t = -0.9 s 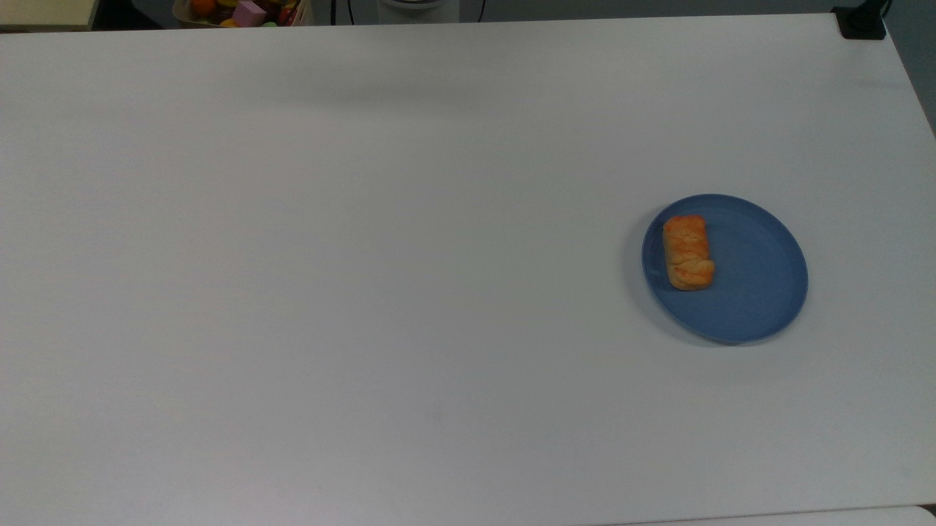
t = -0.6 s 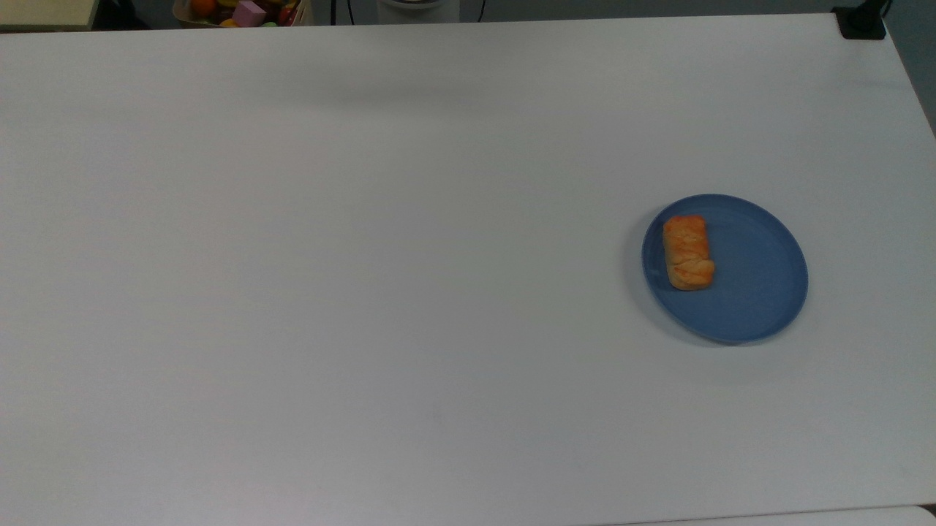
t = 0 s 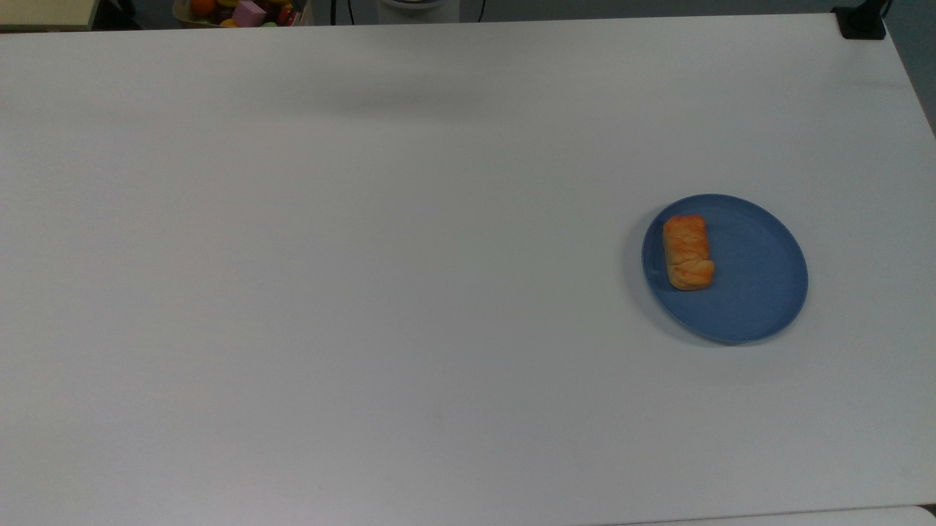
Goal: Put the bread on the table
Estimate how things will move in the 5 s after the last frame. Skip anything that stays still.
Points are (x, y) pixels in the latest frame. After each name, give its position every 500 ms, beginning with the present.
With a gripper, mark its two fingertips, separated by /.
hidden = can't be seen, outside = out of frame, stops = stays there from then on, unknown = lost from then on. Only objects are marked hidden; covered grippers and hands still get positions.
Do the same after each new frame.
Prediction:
golden bread pastry: (687, 253) (687, 253) (687, 253) (687, 253) (687, 253) (687, 253) (687, 253) (685, 253) (689, 249) (676, 229) (596, 198)
gripper: outside/(298, 6) (280, 46)/(353, 55) (473, 114)/(550, 105) (600, 166)/(675, 160) (647, 209)/(717, 203) (650, 239)/(718, 236) (650, 249)/(715, 244) (667, 252)/(696, 250) (686, 247)/(694, 247) (685, 225)/(691, 225) (592, 192)/(600, 192)

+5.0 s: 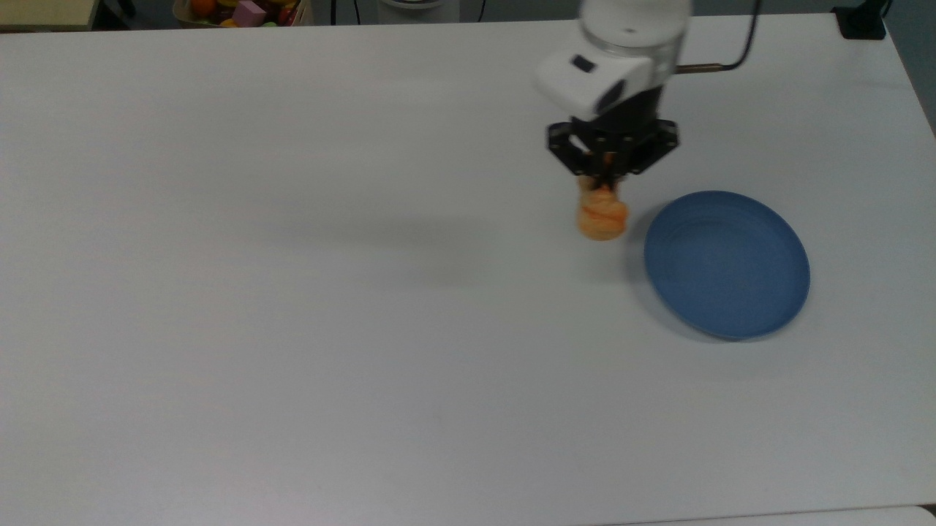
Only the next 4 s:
golden bread pastry: (601, 197) (441, 226) (416, 256) (419, 275) (432, 274) (447, 272) (436, 272) stops
gripper: (597, 192)/(605, 192) (434, 217)/(442, 218) (405, 251)/(412, 251) (414, 269)/(421, 269) (428, 270)/(435, 270) (415, 269)/(457, 270) (404, 267)/(467, 269) (380, 236)/(450, 239) (291, 70)/(371, 81)

